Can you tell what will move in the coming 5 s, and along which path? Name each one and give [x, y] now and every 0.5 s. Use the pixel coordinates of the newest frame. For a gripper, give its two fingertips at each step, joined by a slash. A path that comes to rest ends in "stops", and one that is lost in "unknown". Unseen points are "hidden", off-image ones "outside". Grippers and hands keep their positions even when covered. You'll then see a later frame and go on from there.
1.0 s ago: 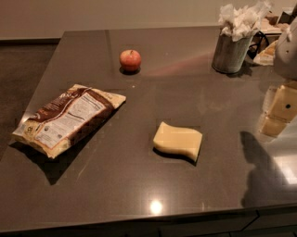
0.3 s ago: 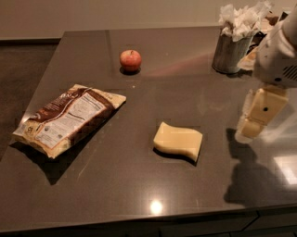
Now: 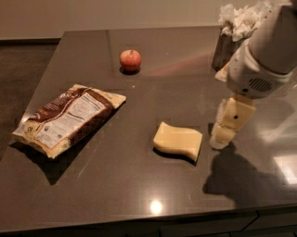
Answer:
yellow sponge: [178, 141] [178, 141] [178, 141] [178, 139] [178, 137] [173, 131] [159, 117] [146, 113] [135, 112] [128, 115] [126, 125]
robot gripper: [216, 146]/[217, 77] [194, 154]/[197, 91] [181, 163]/[184, 102] [178, 158]/[183, 111] [175, 152]/[181, 120] [169, 144]/[176, 122] [156, 131]/[162, 109] [143, 125]/[148, 104] [132, 125]/[137, 103] [124, 130]/[130, 102] [119, 145]/[127, 98]

